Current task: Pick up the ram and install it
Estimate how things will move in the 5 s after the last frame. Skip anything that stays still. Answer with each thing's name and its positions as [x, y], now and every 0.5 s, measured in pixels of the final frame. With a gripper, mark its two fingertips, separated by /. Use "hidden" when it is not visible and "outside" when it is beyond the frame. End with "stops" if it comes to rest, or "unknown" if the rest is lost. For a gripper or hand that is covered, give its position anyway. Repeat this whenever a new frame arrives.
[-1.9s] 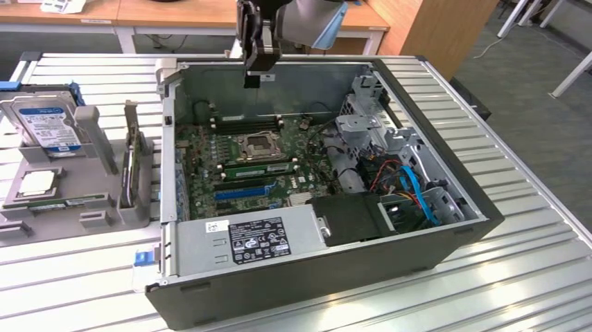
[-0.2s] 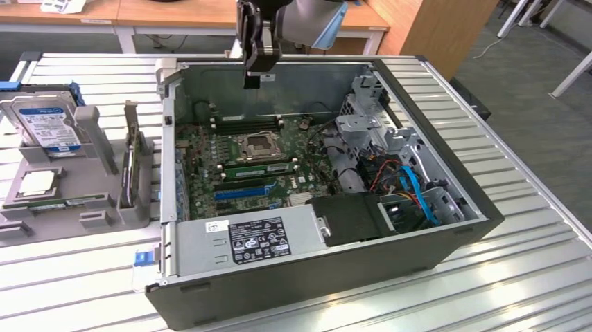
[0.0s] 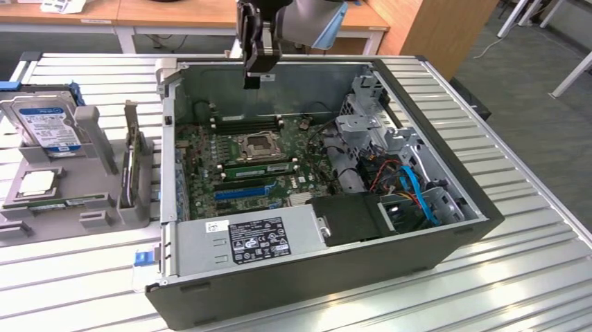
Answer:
black robot gripper: [252, 89]/[252, 87] [252, 93]/[252, 91] [251, 98]/[251, 96] [251, 103]/[251, 101] [251, 105]/[251, 103] [251, 106]/[251, 104] [258, 106]/[258, 104] [266, 106]/[266, 104] [269, 106]/[269, 104] [270, 107]/[270, 105] [270, 112]/[270, 110]

